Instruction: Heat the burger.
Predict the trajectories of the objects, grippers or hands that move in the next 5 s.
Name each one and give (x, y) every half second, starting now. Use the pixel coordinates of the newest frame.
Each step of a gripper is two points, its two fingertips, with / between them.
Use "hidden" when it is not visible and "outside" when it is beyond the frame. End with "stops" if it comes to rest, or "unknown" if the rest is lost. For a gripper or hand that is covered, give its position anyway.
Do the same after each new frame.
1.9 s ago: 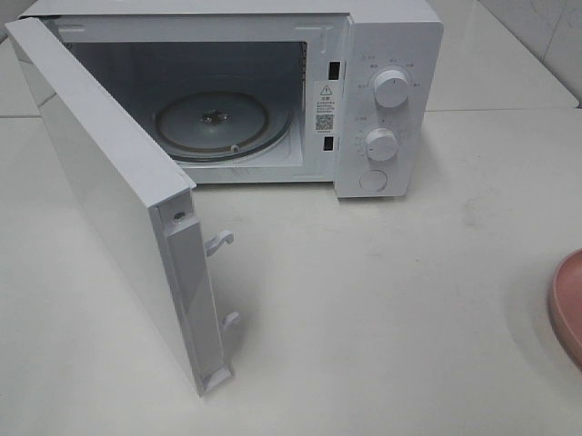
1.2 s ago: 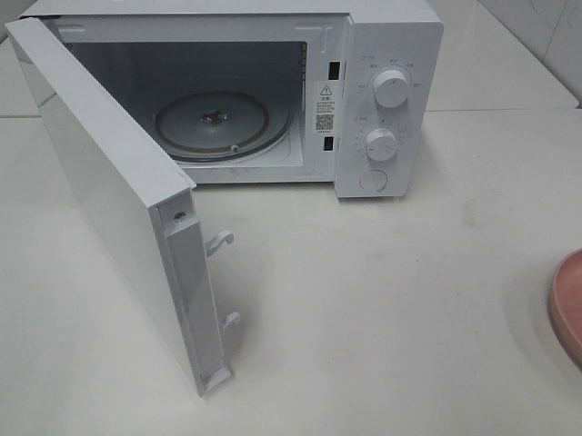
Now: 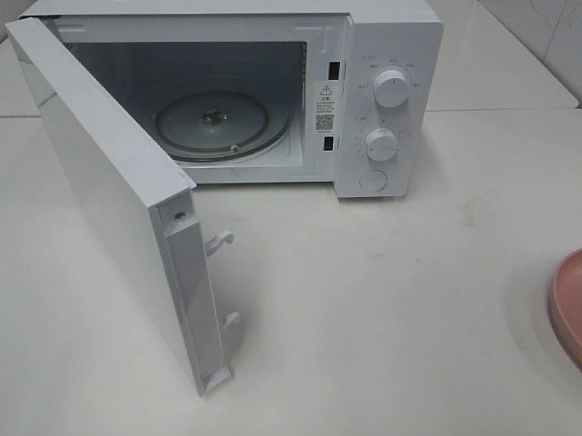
white microwave door: (129, 193) (129, 193) (129, 193) (129, 193) (129, 193) (129, 193) (129, 193) (129, 193) (146, 183) (176, 157) (188, 136)
black robot gripper: outside outside outside outside outside outside outside (17, 143)/(25, 187) (67, 140)/(73, 182) (135, 125)/(147, 169) (197, 107)/(221, 143)

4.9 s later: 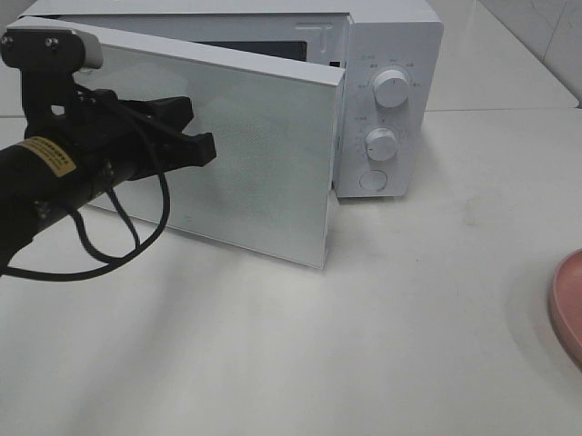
white microwave door: (187, 138) (190, 122) (190, 115) (189, 108) stops
black robot gripper: (190, 108)/(213, 146) (240, 97)/(271, 125) (267, 91)/(301, 117) (294, 86)/(331, 108) (301, 115)/(335, 132) (305, 203)/(312, 243) (180, 193)/(184, 254) (55, 163)/(62, 239) outside outside outside

